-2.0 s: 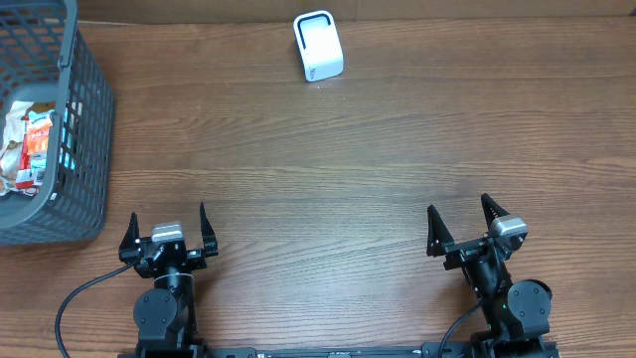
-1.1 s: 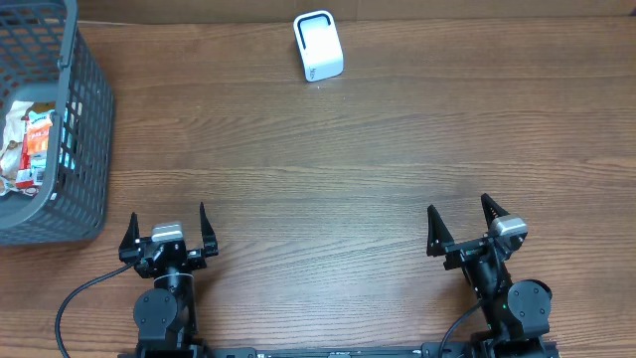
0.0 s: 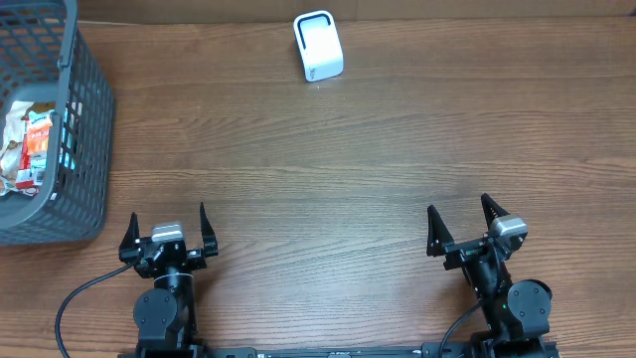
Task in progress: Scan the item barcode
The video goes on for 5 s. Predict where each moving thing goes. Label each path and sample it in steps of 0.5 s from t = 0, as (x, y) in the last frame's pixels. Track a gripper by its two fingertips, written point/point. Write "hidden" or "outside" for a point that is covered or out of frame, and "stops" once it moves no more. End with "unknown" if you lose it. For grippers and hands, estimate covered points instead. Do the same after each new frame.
robot's left gripper: (139, 215)/(196, 206) (139, 215)/(196, 206) (139, 215)/(196, 206) (142, 214)/(199, 207) (148, 223)/(205, 218) (132, 208)/(199, 208) (116, 113)/(190, 116) (62, 64)/(138, 62) outside/(43, 95) outside outside/(44, 128)

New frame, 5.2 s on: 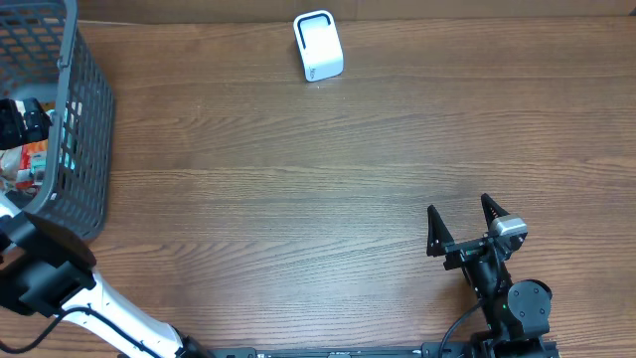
teal packet: (45, 144) (45, 144) (45, 144) (45, 144) (45, 144) (19, 103) (16, 62) (182, 91) (336, 127) (397, 170) (405, 179)
robot's left gripper: (2, 144)/(54, 129) (36, 147)/(82, 134) (44, 151)/(88, 138) (56, 153)/(85, 144) (58, 153)/(82, 145) outside/(13, 97) outside/(32, 61) (174, 91)/(211, 92) (318, 122)/(347, 130) (378, 165)/(403, 172) (382, 174)/(407, 179)

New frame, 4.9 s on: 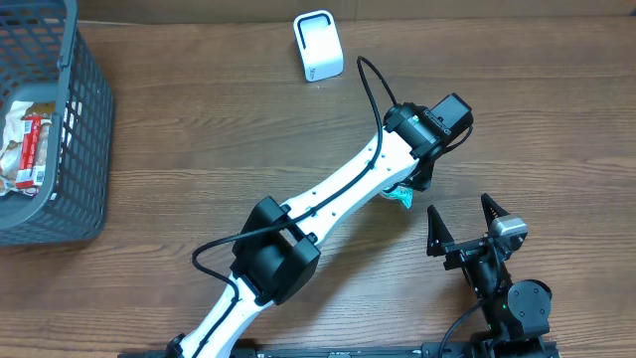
teal packet: (405, 179) (403, 181) (401, 184) (399, 186) (399, 186) (399, 186) (399, 186) (399, 186) (399, 186) (396, 185) (382, 177)
small orange packet: hidden hidden hidden (399, 182) (399, 182) (399, 182) (398, 181) (397, 179) (397, 179) (394, 176) (389, 170)
robot's left gripper: (383, 172)/(408, 177) (383, 185)/(407, 190) (373, 186)/(420, 194) (376, 158)/(426, 168) (381, 159)/(411, 168) (383, 167)/(419, 180) (380, 174)/(407, 184) (376, 169)/(418, 185) (380, 177)/(412, 189) (384, 178)/(407, 187) (367, 167)/(392, 174)

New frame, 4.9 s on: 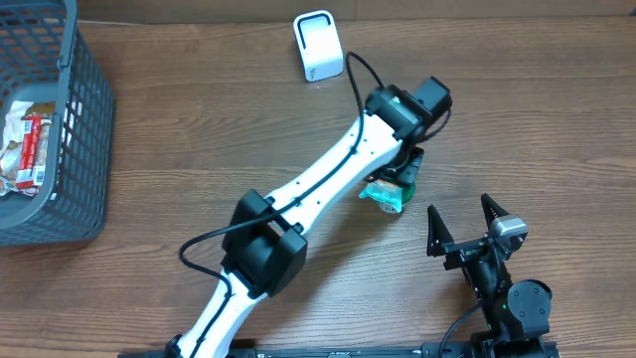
teal packet: (389, 179) (356, 169) (343, 187) stops
small orange packet: (389, 170) hidden (366, 201) stops
robot's left gripper: (373, 171)/(398, 179) (341, 161)/(366, 168) (324, 180)/(348, 186) (323, 185)/(347, 190) (269, 124)/(304, 122) (92, 68)/(149, 47) outside/(6, 60) outside/(16, 131) (15, 169)/(64, 160) (34, 167)/(54, 163) (33, 147)/(37, 146)

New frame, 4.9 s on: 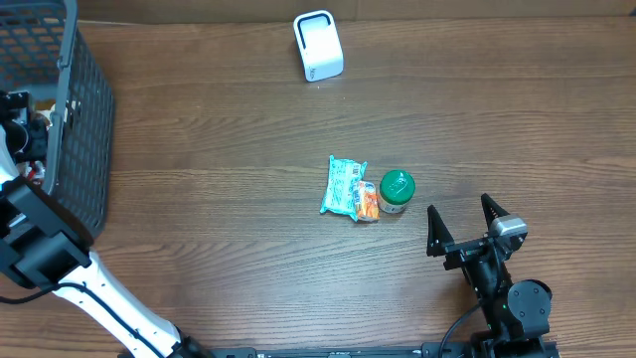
cream and brown pouch: (32, 144) (15, 126) (30, 110) (158, 118) (229, 179) (236, 196) (243, 211) stops
red stick packet: (26, 145) hidden hidden (147, 120) (222, 180) (228, 196) (237, 211) (241, 214) stops
robot's left gripper: (37, 152)/(40, 151) outside (2, 95)/(6, 93) (183, 135)/(186, 134) (233, 198)/(235, 197) (235, 213)/(237, 212) (247, 220)/(251, 220) (229, 205)/(275, 201) (187, 162)/(238, 150) (101, 156)/(153, 131) (92, 160)/(143, 133)

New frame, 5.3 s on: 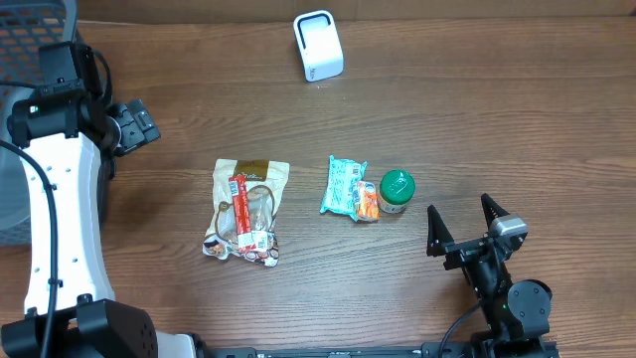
robot's right gripper: (433, 208)/(482, 197) (433, 208)/(482, 197) (427, 211)/(475, 197) (436, 216)/(487, 197) (455, 173)/(512, 166) (406, 144)/(419, 145) (301, 181)/(309, 179) (241, 226)/(250, 222) (235, 228)/(244, 222) (238, 231)/(251, 224) (238, 227)/(252, 221)

